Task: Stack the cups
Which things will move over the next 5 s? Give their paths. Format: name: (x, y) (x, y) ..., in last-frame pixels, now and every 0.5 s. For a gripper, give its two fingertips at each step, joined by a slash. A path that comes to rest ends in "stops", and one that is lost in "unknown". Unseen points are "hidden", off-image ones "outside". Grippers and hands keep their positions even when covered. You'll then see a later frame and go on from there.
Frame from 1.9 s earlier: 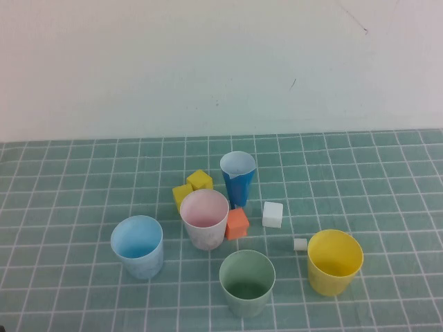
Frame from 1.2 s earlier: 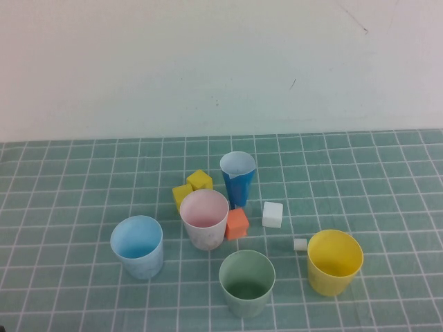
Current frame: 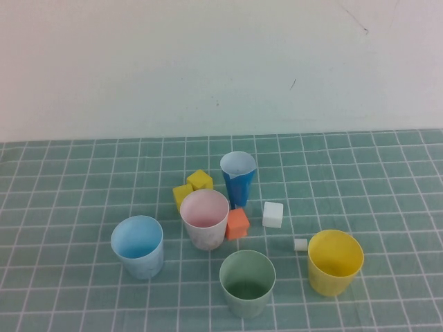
light blue cup: (138, 247) (138, 247) (138, 247) (138, 247) (138, 247) (150, 232) (181, 196) (201, 185) (199, 196) (199, 210) (203, 212)
robot's left gripper: outside outside outside (58, 202)/(58, 202) (77, 220)/(110, 230) (102, 232)/(129, 236) (139, 199)/(140, 199) (191, 184)/(192, 184) (184, 186)/(185, 186) (173, 179)/(186, 185) (148, 101)/(149, 101)

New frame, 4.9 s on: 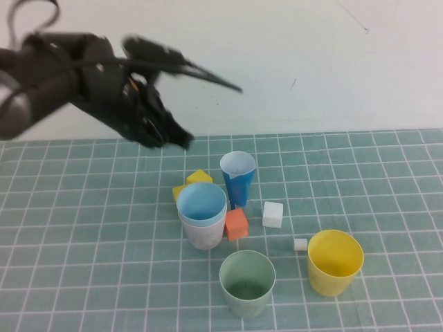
yellow cup: (334, 262) (334, 262) (334, 262) (343, 266) (289, 211) (260, 255) (247, 275) (248, 272) (207, 165) (210, 171) (198, 192)
green cup: (247, 283) (247, 283) (247, 283) (247, 283) (247, 283) (247, 283) (247, 283) (244, 281) (201, 174) (205, 180) (199, 201)
robot's left gripper: (165, 135)/(167, 136) (81, 129)/(81, 129) (12, 272)/(12, 272) (9, 289)/(9, 289) (9, 286)/(9, 286) stops
robot's right gripper: outside (391, 236)/(391, 236) (349, 253)/(361, 228) (349, 250)/(350, 247) (293, 190)/(293, 189) (258, 233)/(258, 231) (255, 249)/(258, 228) (250, 269)/(252, 261) (194, 152)/(194, 149) (211, 163)/(211, 160) (208, 172)/(212, 160)

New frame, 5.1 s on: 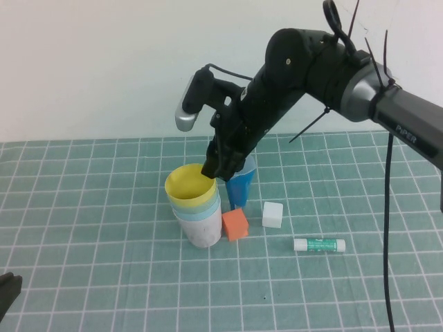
robot's left gripper: (11, 283)/(11, 283) (6, 282)/(6, 282) outside (2, 315)/(2, 316) outside stops
robot's right gripper: (206, 173)/(212, 157) (281, 73)/(281, 71) outside outside outside outside outside outside outside outside outside

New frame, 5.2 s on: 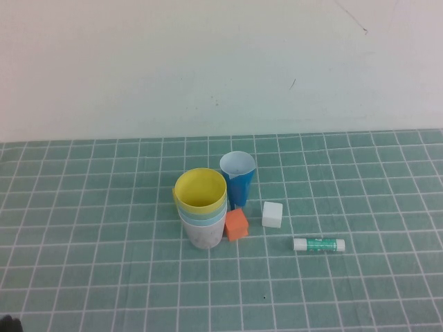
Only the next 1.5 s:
robot's left gripper: (12, 331)/(12, 331) outside outside outside

